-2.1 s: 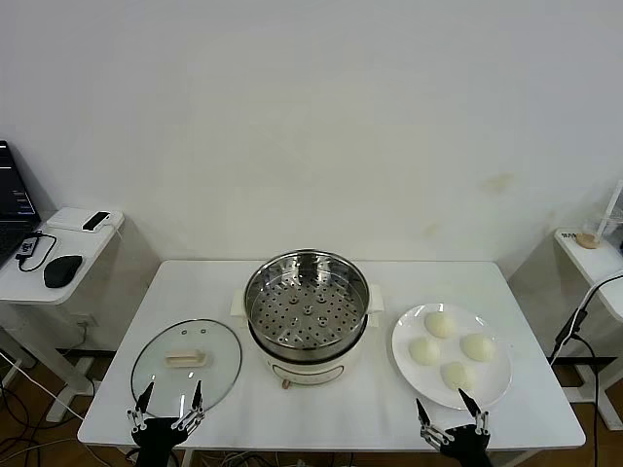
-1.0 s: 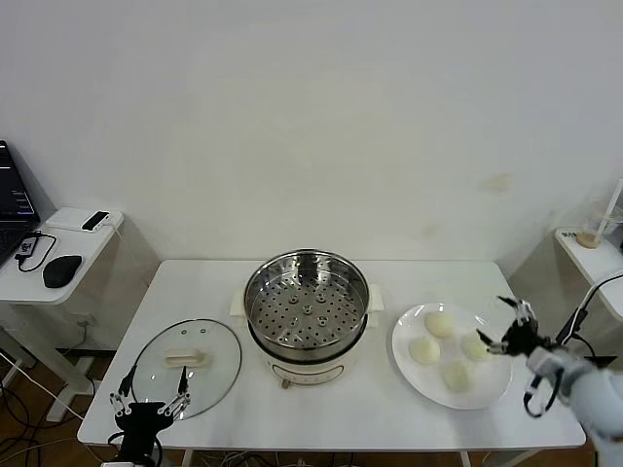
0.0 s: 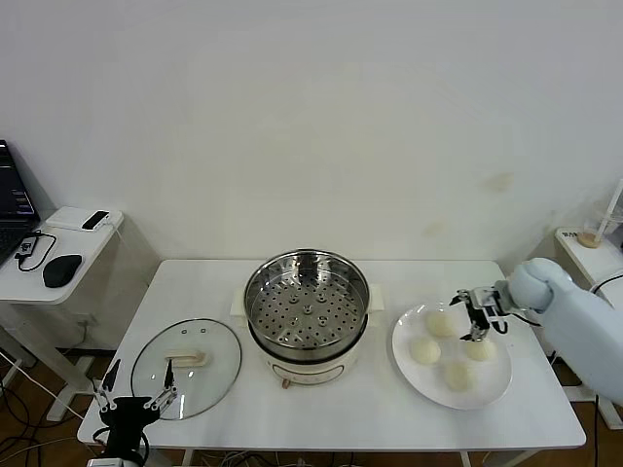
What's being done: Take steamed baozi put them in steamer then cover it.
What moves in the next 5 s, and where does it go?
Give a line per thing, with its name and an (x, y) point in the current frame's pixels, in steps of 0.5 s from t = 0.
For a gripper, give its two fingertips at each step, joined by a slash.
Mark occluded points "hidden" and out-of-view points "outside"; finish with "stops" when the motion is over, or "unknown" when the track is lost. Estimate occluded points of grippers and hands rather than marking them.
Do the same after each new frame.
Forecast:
white baozi: (440, 324) (440, 324) (439, 323) (435, 301) (431, 266) (363, 234) (311, 261) (306, 269) (301, 276) stops
robot's left gripper: (122, 361)/(172, 361) (119, 361)/(169, 361) (119, 360)/(170, 359) (124, 358)/(173, 358) (126, 357)/(175, 357) (118, 356)/(168, 355) (113, 354)/(163, 353) (113, 352)/(164, 351) (112, 350)/(163, 349) (117, 345)/(167, 345) (130, 340)/(178, 342)
robot's right gripper: (448, 306)/(456, 338) (442, 310)/(450, 340) (438, 313)/(444, 335) (444, 295)/(450, 318) (415, 241)/(421, 265) (337, 226)/(350, 249) (300, 257)/(319, 273) (291, 268)/(313, 280) (288, 264)/(318, 279) (329, 234)/(352, 264) (421, 259)/(435, 296)

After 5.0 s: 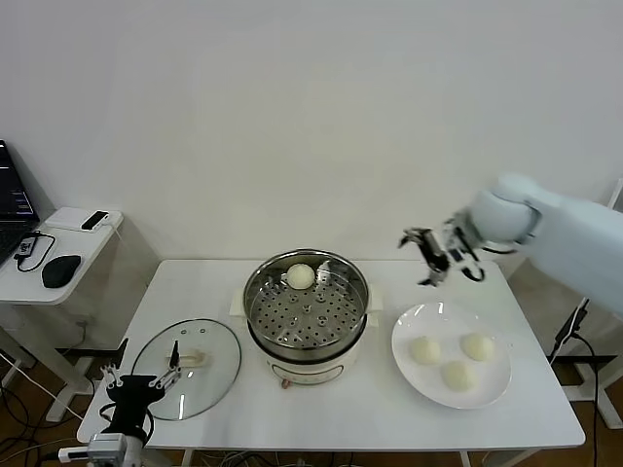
white baozi: (424, 350) (424, 350) (424, 350) (424, 350) (426, 346) (398, 323) (351, 291) (309, 269) (284, 292) (274, 304) (274, 305)
robot's left gripper: (130, 340)/(178, 342) (132, 343)/(180, 345) (128, 346)/(177, 348) (126, 346)/(175, 348) (126, 346)/(174, 348) (127, 343)/(175, 345) (125, 340)/(174, 343) (119, 340)/(168, 341) (117, 336)/(166, 337) stops
robot's right gripper: (421, 259)/(435, 296) (443, 313)/(454, 350) (436, 328)/(444, 362) (424, 334)/(431, 365) (425, 336)/(430, 359) (428, 290)/(432, 313) (372, 240)/(375, 265) (298, 265)/(300, 290) (279, 286)/(280, 310) (279, 286)/(281, 318) (320, 256)/(326, 291)

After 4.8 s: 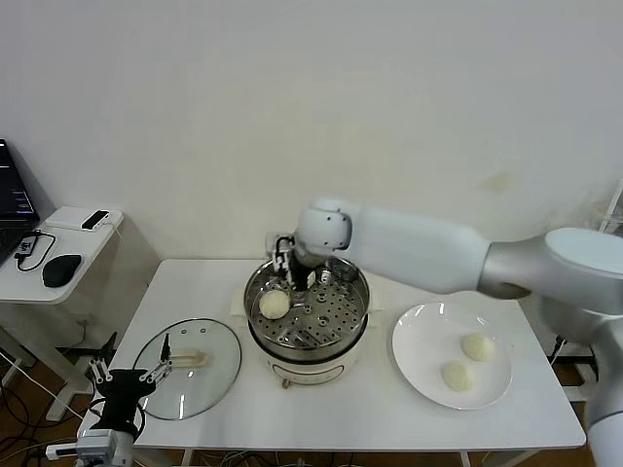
white baozi: (458, 376) (458, 376) (458, 376) (458, 376) (458, 376) (460, 370) (462, 364) (440, 324) (402, 262) (344, 274) (312, 306)
robot's left gripper: (119, 334)/(169, 335) (120, 334)/(169, 336) (128, 338)/(176, 341) (125, 343)/(173, 346) (123, 343)/(172, 346) (124, 343)/(172, 346) (125, 341)/(173, 344) (127, 339)/(175, 342) (118, 340)/(167, 343) (109, 340)/(160, 341) (105, 338)/(156, 339)
robot's right gripper: (294, 268)/(298, 302) (380, 259)/(389, 294) (453, 312)/(464, 349) (469, 353)/(481, 391) (462, 356)/(473, 393) (458, 360)/(466, 392) (460, 361)/(467, 385) (455, 307)/(460, 332) (403, 241)/(408, 267) (330, 258)/(341, 282) (302, 300)/(320, 322)

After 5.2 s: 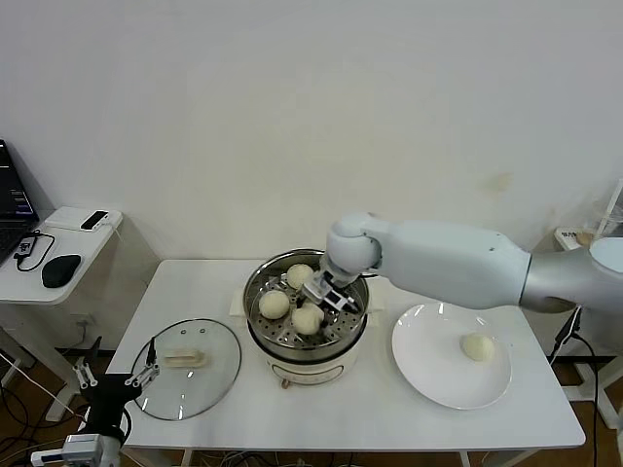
white baozi: (478, 346) (478, 346) (478, 346) (478, 346) (478, 346) (477, 346) (476, 345) (475, 344) (485, 333) (439, 285) (380, 266)
robot's left gripper: (104, 338)/(155, 338) (102, 338)/(153, 338) (100, 333)/(152, 334) (110, 329)/(161, 331) (122, 330)/(171, 334) stops
robot's right gripper: (300, 310)/(320, 329) (295, 318)/(324, 337) (301, 281)/(330, 306) (377, 254)/(392, 288) (456, 292)/(465, 327) (482, 322)/(489, 356) (479, 329)/(484, 362) (474, 333)/(478, 359) (481, 325)/(484, 346) (450, 273)/(453, 295) (369, 252)/(371, 276)

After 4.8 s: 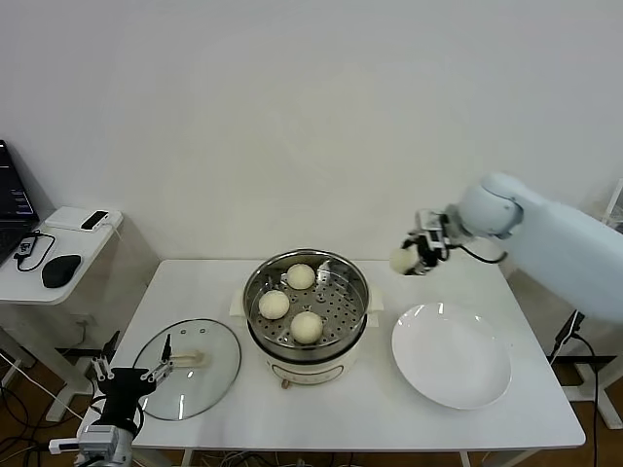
white baozi: (405, 260) (342, 274) (330, 290) (331, 294) stops
robot's left gripper: (121, 333)/(170, 336) (119, 333)/(168, 336) (118, 331)/(167, 334) (115, 331)/(165, 334) (117, 329)/(166, 332) (126, 331)/(174, 334) (129, 332)/(175, 340) (138, 346)/(165, 370) (162, 352)/(171, 377) (177, 346)/(182, 370) (176, 331)/(180, 356)
robot's right gripper: (401, 251)/(404, 274) (336, 266)/(338, 289) (332, 282)/(333, 305) (334, 280)/(334, 310) (337, 256)/(336, 292) (360, 220)/(342, 255) (439, 229)/(403, 249) (499, 313)/(458, 319) (511, 349)/(469, 352) (514, 363)/(471, 364) (512, 370)/(469, 371)

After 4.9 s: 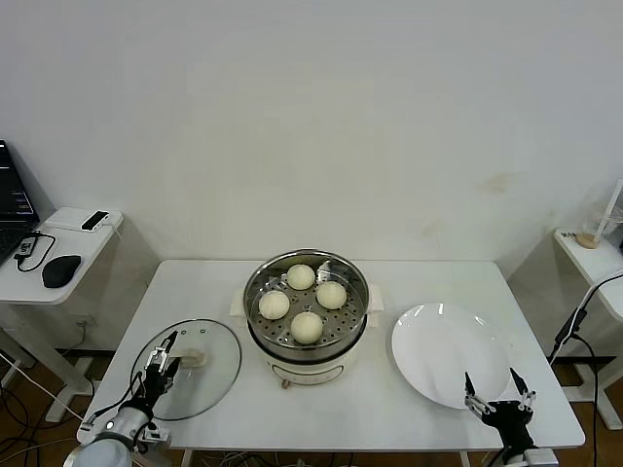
glass lid with cream handle: (186, 369) (186, 369) (183, 368) (167, 360) (153, 337) (162, 301) (225, 291) (277, 284) (291, 290) (304, 297) (305, 300)
robot's left gripper: (177, 335)/(181, 359) (177, 324)/(182, 348) (180, 330)/(182, 341) (173, 331)/(174, 333) (135, 306)/(136, 308) (151, 263)/(153, 265) (222, 250)/(223, 253) (277, 246)/(277, 249) (304, 255)/(304, 258) (306, 260)/(306, 263) (302, 260)/(302, 263)
robot's right gripper: (512, 369)/(469, 371) (507, 372)/(465, 374) (503, 372)/(461, 375) (497, 369)/(455, 373) (490, 368)/(449, 373) (486, 369)/(446, 375) (482, 371)/(442, 378) (474, 374)/(435, 381) (470, 375)/(431, 383) stops

